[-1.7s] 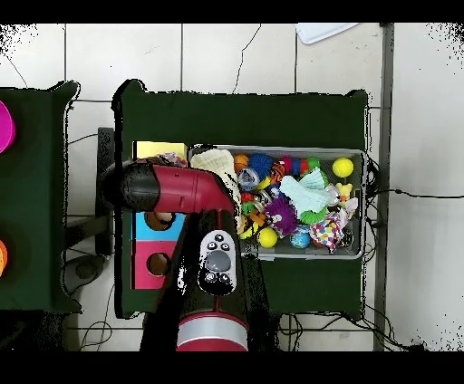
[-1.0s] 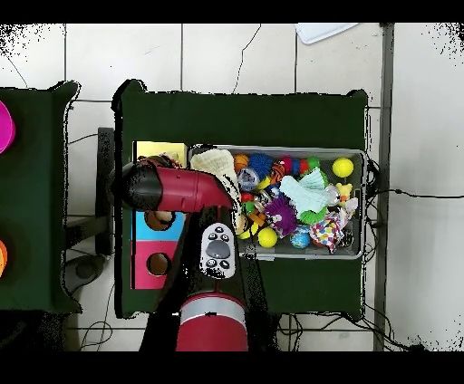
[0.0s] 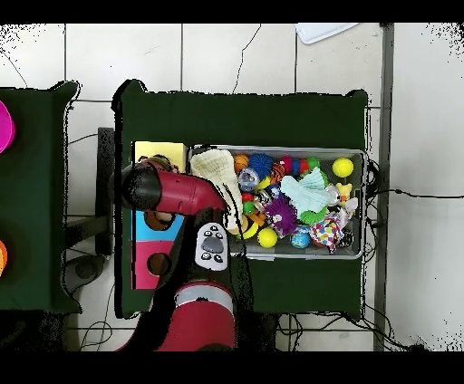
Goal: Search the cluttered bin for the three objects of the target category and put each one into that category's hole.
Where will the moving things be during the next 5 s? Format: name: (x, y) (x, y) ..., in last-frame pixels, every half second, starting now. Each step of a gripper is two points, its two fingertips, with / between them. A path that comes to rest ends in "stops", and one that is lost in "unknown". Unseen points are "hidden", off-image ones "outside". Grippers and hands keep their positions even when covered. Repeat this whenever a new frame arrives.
gripper: (158, 161)/(169, 164) (158, 163)/(169, 166) (156, 168)/(168, 171) (151, 168)/(166, 171) (151, 165)/(167, 169) (186, 166)/(202, 170) (225, 182)/(241, 186) (245, 203)/(261, 208) (267, 230)/(283, 235) (286, 252)/(301, 258) (303, 265)/(318, 269)

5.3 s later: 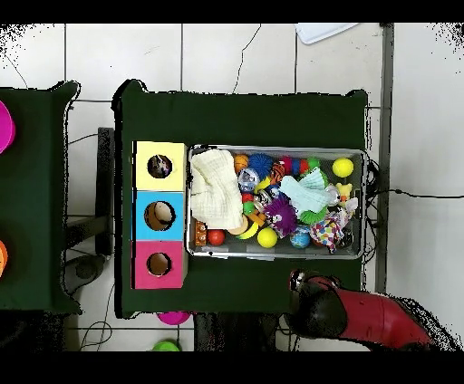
gripper: (306, 271)/(320, 274) (300, 283)/(314, 283) (314, 294)/(328, 295) (311, 300)/(324, 300) (301, 301)/(314, 300) (303, 290)/(315, 289) (308, 280)/(320, 279) (315, 274)/(327, 273) (320, 273)/(332, 272) (328, 269)/(341, 268) (336, 267)/(349, 266)

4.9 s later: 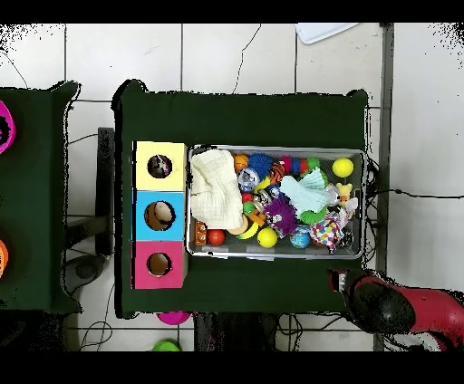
colorful polka-dot cloth: (332, 228) (332, 228) (332, 228) (332, 228) (332, 228) (333, 223) (333, 222) (332, 222) (333, 222) (336, 219) (342, 216)
gripper: (335, 267)/(349, 267) (334, 260)/(347, 259) (328, 254)/(341, 253) (328, 252)/(341, 251) (328, 245)/(342, 244) (332, 235)/(345, 234) (328, 233)/(341, 232) (321, 234)/(333, 233) (325, 231)/(325, 231) (326, 227)/(326, 227) (336, 224)/(336, 224)

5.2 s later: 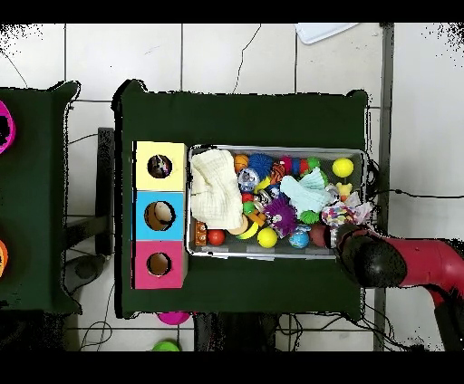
colorful polka-dot cloth: (346, 216) (346, 218) (323, 218) (277, 213) (216, 206) hidden hidden hidden hidden hidden hidden
gripper: (338, 224)/(338, 224) (336, 228)/(336, 228) (314, 228)/(314, 228) (277, 224)/(277, 224) (219, 216)/(219, 216) (173, 202)/(173, 202) (149, 189)/(149, 189) (139, 183)/(139, 183) (141, 185)/(141, 185) (126, 187)/(126, 187) (105, 184)/(105, 184)

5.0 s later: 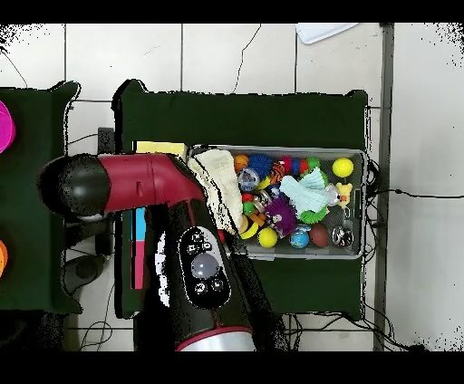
colorful polka-dot cloth: hidden (128, 150) (162, 146) (157, 157) (149, 167) (146, 171) (145, 172) (147, 172) (154, 171) (164, 169) (166, 169)
gripper: (105, 184)/(105, 184) (128, 160)/(128, 160) (160, 155)/(160, 155) (163, 167)/(163, 167) (138, 187)/(138, 187) (136, 194)/(136, 194) (137, 194)/(137, 194) (141, 194)/(141, 194) (154, 191)/(154, 191) (169, 189)/(169, 189) (171, 189)/(171, 189)

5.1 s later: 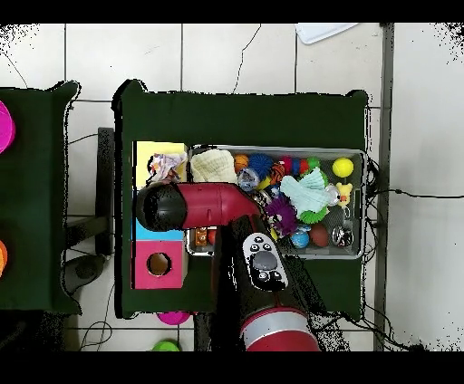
colorful polka-dot cloth: (166, 169) (163, 169) (158, 168) (157, 165) (158, 161) stops
gripper: (171, 189)/(171, 189) (169, 189)/(169, 189) (160, 188)/(160, 188) (158, 183)/(158, 183) (158, 178)/(158, 178) (158, 175)/(158, 175) (159, 173)/(159, 173) (159, 171)/(159, 171) (160, 166)/(160, 166) (162, 165)/(162, 165) (160, 162)/(169, 163)

